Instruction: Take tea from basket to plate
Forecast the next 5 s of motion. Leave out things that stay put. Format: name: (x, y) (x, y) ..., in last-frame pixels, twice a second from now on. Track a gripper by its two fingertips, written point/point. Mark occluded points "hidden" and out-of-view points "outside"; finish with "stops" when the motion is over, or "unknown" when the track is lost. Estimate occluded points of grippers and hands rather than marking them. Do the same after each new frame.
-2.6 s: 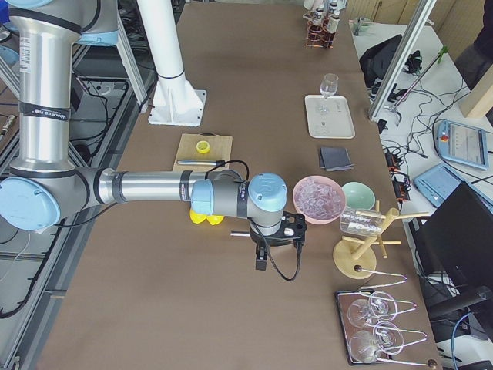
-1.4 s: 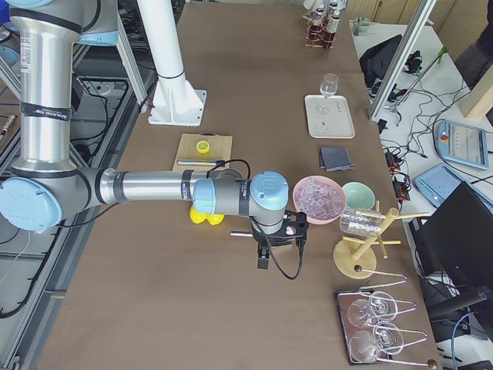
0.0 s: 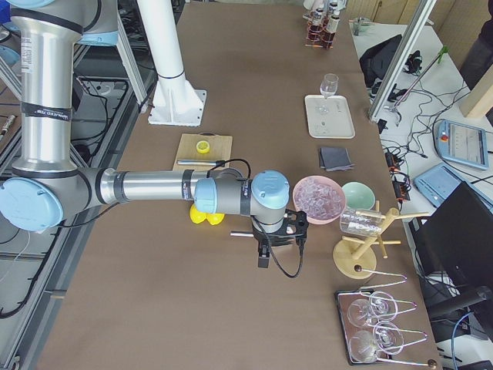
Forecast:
copper wire basket: (321, 29) (321, 29) (321, 29) (321, 29) (321, 29) (321, 29) (321, 29) (321, 29) (321, 26) (321, 21) (311, 26)
white-capped tea bottle: (330, 29) (330, 29) (330, 29) (330, 29) (330, 29) (330, 29) (330, 29) (330, 29) (331, 26) (332, 21) (320, 27)
white-capped tea bottle: (315, 24) (315, 24) (315, 24) (315, 24) (315, 24) (315, 24) (315, 24) (315, 24) (315, 20) (316, 14) (305, 18)
white-capped tea bottle: (328, 20) (328, 20) (328, 20) (328, 20) (328, 20) (328, 20) (328, 20) (328, 20) (328, 17) (329, 12) (319, 16)
robot's right gripper: (266, 235)/(264, 262) (265, 235)/(263, 262) (265, 234)/(264, 262) (265, 235)/(264, 262) (265, 235)/(264, 262) (266, 234)/(264, 261) (266, 233)/(264, 261) (266, 233)/(264, 261) (267, 229)/(266, 256) (278, 198)/(282, 224) (292, 159)/(302, 183)

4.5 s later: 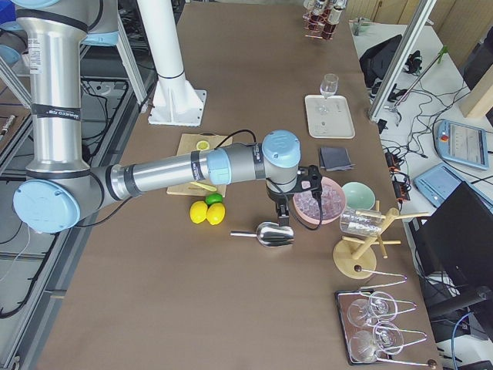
copper wire basket: (321, 21) (311, 26) (293, 42) (283, 56) (274, 69) (270, 77) (267, 85) (264, 91) (263, 93) stops
white-capped tea bottle: (332, 21) (320, 27) (306, 45) (297, 61) (290, 73) hidden hidden hidden hidden hidden hidden
white-capped tea bottle: (316, 14) (305, 18) (288, 36) (278, 51) (268, 65) (264, 74) (260, 82) (256, 90) (255, 91) stops
white-capped tea bottle: (329, 12) (318, 16) (304, 32) (293, 45) (284, 58) (281, 66) (278, 74) (275, 80) (272, 82) stops
robot's left gripper: outside outside (304, 6)/(309, 5) (290, 23)/(294, 22) (279, 34)/(284, 32) (272, 45)/(277, 44) (268, 56)/(272, 54) (271, 61)/(276, 59) (269, 62)/(274, 61) stops
robot's right gripper: (279, 197)/(282, 223) (293, 158)/(302, 182) (298, 142)/(316, 160) (292, 127)/(315, 140) (284, 118)/(310, 122) (275, 109)/(301, 109) (279, 110)/(304, 109) (282, 106)/(306, 107) (278, 91)/(299, 98) (271, 83)/(291, 92) (269, 81)/(289, 88)

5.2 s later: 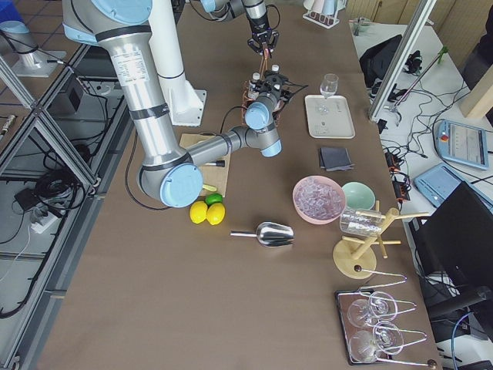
copper wire basket: (262, 96) (262, 96) (262, 97) (262, 98) (262, 98) (262, 99) (262, 99) (263, 96) (265, 91) (267, 86) (278, 73)
white-capped tea bottle: hidden hidden hidden hidden hidden hidden hidden (293, 89) (310, 94) (327, 99) (333, 105)
white-capped tea bottle: (253, 93) (253, 94) (253, 95) (253, 95) (253, 96) (253, 96) (253, 96) (254, 94) (256, 87) (259, 81) (271, 68)
white-capped tea bottle: (272, 85) (272, 85) (272, 85) (272, 86) (272, 86) hidden hidden hidden hidden (278, 71) (288, 60)
robot's left gripper: (265, 62)/(270, 60) (265, 63)/(269, 61) (263, 64)/(268, 63) (263, 65)/(268, 64) (262, 66)/(267, 64) (262, 66)/(267, 65) (262, 66)/(267, 65) (261, 66)/(266, 65) (262, 65)/(266, 63) (269, 51)/(273, 49) (284, 33)/(289, 32)
robot's right gripper: (269, 82)/(288, 89) (267, 84)/(286, 90) (268, 84)/(287, 88) (270, 86)/(287, 90) (271, 87)/(283, 90) (273, 89)/(280, 91) (278, 76)/(285, 78) (291, 55)/(298, 57) (310, 49)/(317, 52) (333, 67)/(341, 70) (339, 80)/(345, 82)

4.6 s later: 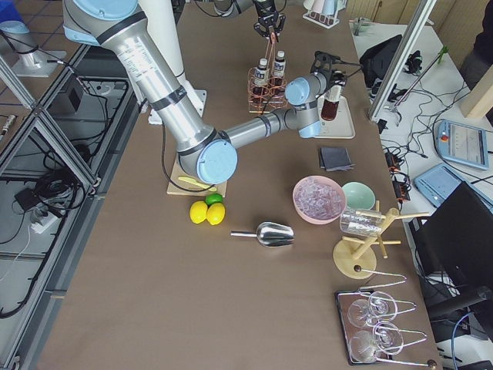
copper wire basket: (267, 85) (283, 69) (296, 55) (307, 45) (319, 37) (331, 29) (331, 27) (327, 27) (325, 28) stops
white-capped tea bottle: (332, 100) (333, 107) (334, 112) (331, 112) (330, 111) (328, 111) (328, 111) (328, 110) (328, 110) hidden hidden
white-capped tea bottle: (260, 79) (275, 63) (289, 50) (300, 41) (312, 32) (324, 23) (324, 21) (321, 20) (318, 21) (316, 25) (316, 25)
white-capped tea bottle: (278, 71) (293, 55) (306, 43) (317, 37) (328, 29) (339, 20) (339, 18) (336, 17) (333, 17) (330, 21) (330, 22)
robot's left gripper: (272, 45)/(277, 44) (289, 29)/(293, 28) (300, 19)/(305, 18) (318, 11)/(322, 10) outside outside outside outside outside outside outside
robot's right gripper: (337, 72)/(344, 74) (339, 83)/(345, 85) (340, 89)/(346, 92) (335, 88)/(341, 92) (332, 90)/(337, 93) (331, 87)/(338, 92) (330, 81)/(345, 90) (333, 85)/(350, 93) (343, 106)/(359, 117) (345, 126)/(357, 142) (320, 140)/(323, 160)

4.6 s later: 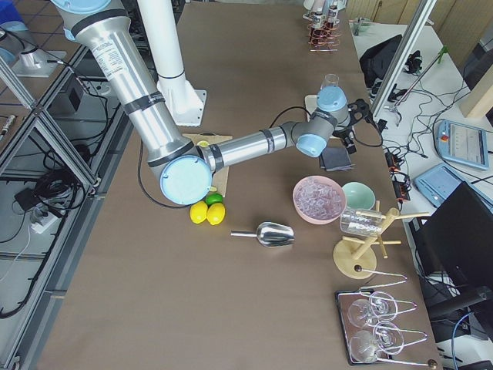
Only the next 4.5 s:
robot's left gripper: outside outside outside outside/(295, 4) (289, 2)/(290, 8) (281, 1)/(281, 8) (278, 0)/(278, 7) outside/(278, 4) stops
robot's right gripper: (341, 132)/(351, 150) (312, 143)/(311, 164) (287, 178)/(280, 199) (260, 226)/(253, 251) (243, 247)/(236, 274) (240, 251)/(234, 279) stops

